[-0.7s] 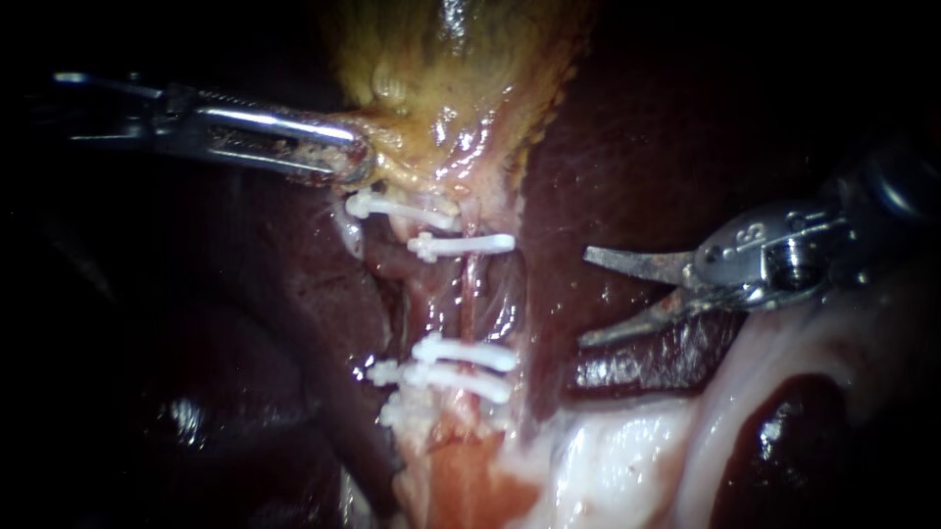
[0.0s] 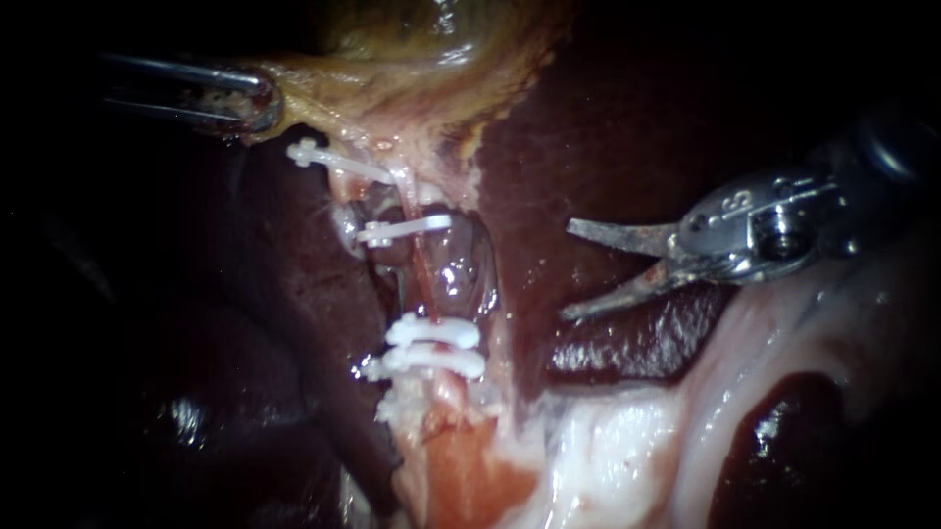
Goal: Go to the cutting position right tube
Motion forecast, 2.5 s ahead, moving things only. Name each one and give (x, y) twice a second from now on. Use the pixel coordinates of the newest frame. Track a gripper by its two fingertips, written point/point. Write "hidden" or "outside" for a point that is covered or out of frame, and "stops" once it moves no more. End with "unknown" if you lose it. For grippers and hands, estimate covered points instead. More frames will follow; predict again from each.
thin red tube with white clips: (426, 284) (425, 284) (423, 282) (415, 284) (402, 289) (393, 292)
right gripper: (566, 225)/(560, 314) (493, 227)/(480, 310) (425, 237)/(402, 305) (373, 251)/(355, 314) (322, 271)/(323, 336) (282, 287)/(297, 353)

